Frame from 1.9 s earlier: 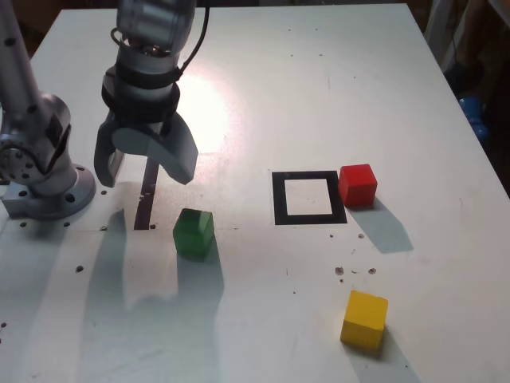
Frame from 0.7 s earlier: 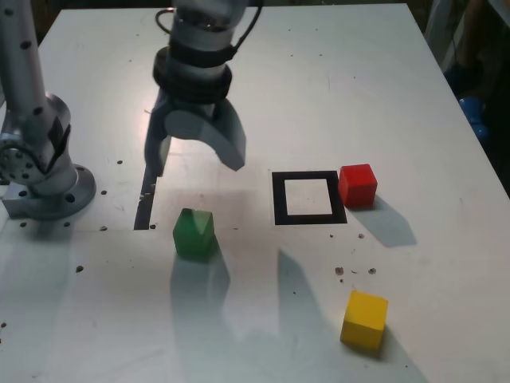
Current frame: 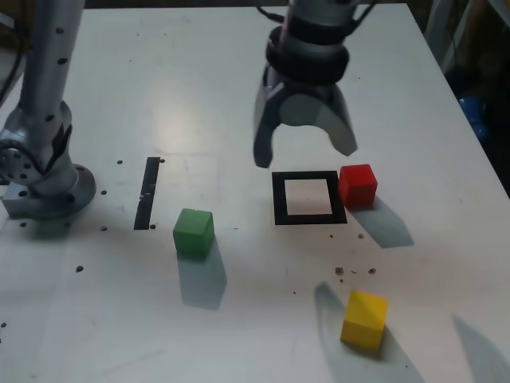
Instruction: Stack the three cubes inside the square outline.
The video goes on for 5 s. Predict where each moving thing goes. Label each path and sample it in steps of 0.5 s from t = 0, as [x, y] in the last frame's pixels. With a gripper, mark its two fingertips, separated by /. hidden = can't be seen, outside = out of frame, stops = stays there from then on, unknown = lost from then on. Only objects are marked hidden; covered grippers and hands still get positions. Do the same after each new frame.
red cube: [357, 185] [357, 185] [357, 185] [357, 185] [356, 185] [349, 184] [333, 180] [316, 176] [312, 182] [312, 189] [312, 189]
gripper: [336, 169]/[266, 155] [378, 182]/[311, 169] [390, 189]/[328, 177] [377, 195]/[319, 181] [374, 201]/[326, 189] [368, 203]/[333, 195] [360, 200]/[333, 194] [329, 190]/[302, 183] [329, 202]/[290, 192] [355, 211]/[287, 194] [348, 200]/[275, 181]

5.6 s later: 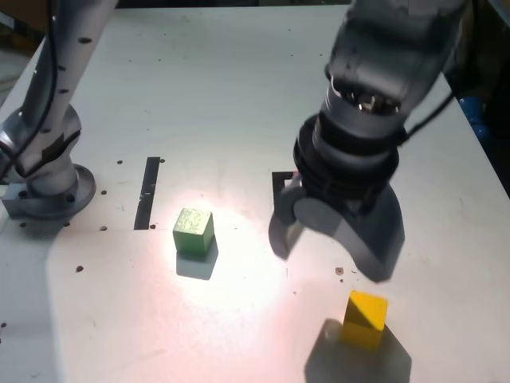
yellow cube: [364, 320] [364, 320] [359, 320] [350, 309] [339, 286] [325, 214] [314, 157] [315, 162] [316, 167] stops
gripper: [376, 286]/[296, 243] [385, 353]/[306, 305] [359, 361]/[314, 333] [345, 346]/[318, 330] [339, 324]/[313, 309] [313, 213]/[287, 205] [322, 179]/[297, 174] [324, 183]/[301, 178] [363, 197]/[294, 181] [352, 178]/[280, 164] [294, 178]/[218, 158]

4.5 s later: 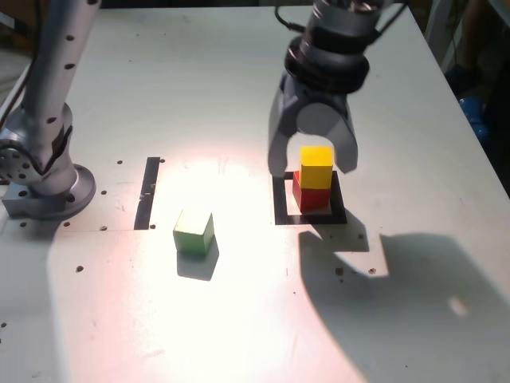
green cube: [194, 233] [194, 233] [194, 233] [190, 232] [187, 231] [185, 223] [201, 188] [250, 144] [289, 134] [315, 135] [320, 135]
gripper: [352, 178]/[280, 164] [294, 178]/[218, 158] [243, 220]/[170, 198] [219, 246]/[160, 227] [189, 237]/[167, 230] [194, 238]/[173, 231] [210, 194]/[187, 187] [261, 152]/[237, 145] [302, 145]/[278, 140] [329, 148]/[305, 143] [328, 144]/[305, 139]

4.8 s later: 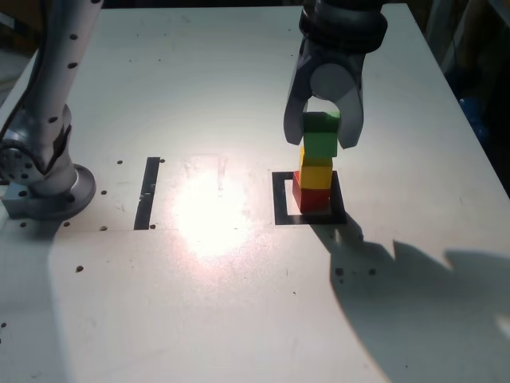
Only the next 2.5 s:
gripper: [330, 145]/[307, 139] [369, 152]/[298, 134] [366, 153]/[293, 133] [300, 126]/[226, 106] [222, 136]/[148, 115] [205, 170]/[134, 150]

